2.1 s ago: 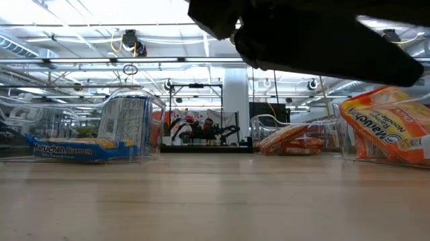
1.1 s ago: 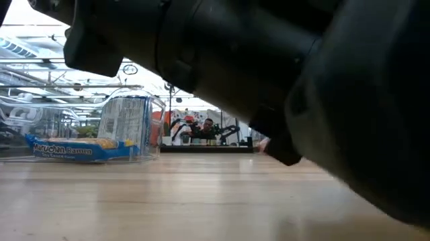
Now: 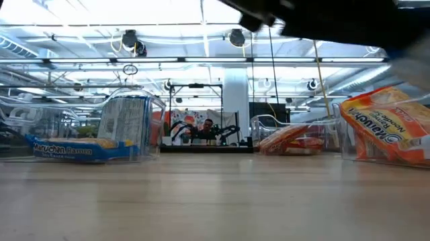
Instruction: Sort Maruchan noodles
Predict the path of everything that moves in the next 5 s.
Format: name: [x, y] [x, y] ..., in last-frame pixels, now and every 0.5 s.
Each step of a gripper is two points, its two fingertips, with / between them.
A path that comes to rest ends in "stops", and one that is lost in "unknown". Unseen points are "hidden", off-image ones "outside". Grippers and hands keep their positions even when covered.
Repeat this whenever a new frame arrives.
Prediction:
blue Maruchan ramen packet: [422, 77] [297, 55] [232, 5] [163, 5] [141, 38] [119, 70] [100, 99] [94, 110] [96, 111] [94, 115] [91, 120]
robot's left gripper: [411, 34]/[412, 34] outside outside outside [118, 11]/[118, 11] [110, 41]/[110, 41] [101, 58]/[100, 58] [91, 72]/[90, 73] [93, 69]/[90, 67] [92, 75]/[83, 71] [67, 104]/[61, 103]

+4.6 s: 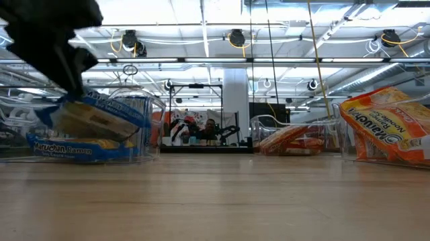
blue Maruchan ramen packet: [94, 116] [91, 120] [89, 122] [83, 125] [77, 127] [75, 129] [79, 129] stops
robot's left gripper: [82, 93]/[74, 90] [69, 95]/[64, 92] [78, 85]/[74, 82] [54, 114]/[51, 114] [95, 95]/[93, 92] [117, 119]/[116, 118] [153, 109]/[153, 108] [135, 54]/[134, 53] [109, 29]/[109, 29] [93, 37]/[93, 37] [85, 36]/[85, 35]

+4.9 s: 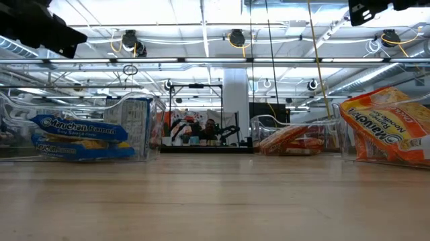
robot's left gripper: [85, 39]/[85, 39] [81, 23]/[81, 23] [82, 32]/[82, 32] [82, 35]/[82, 35] [82, 35]/[82, 35] [82, 35]/[82, 35] [81, 38]/[81, 38] [81, 38]/[81, 38] [83, 46]/[82, 46] [93, 51]/[92, 51] [97, 52]/[96, 52]
robot's right gripper: outside outside outside [367, 11]/[367, 11] [368, 13]/[368, 13] [356, 27]/[356, 27] [352, 40]/[352, 40] [351, 58]/[351, 58] [346, 60]/[346, 60] stops

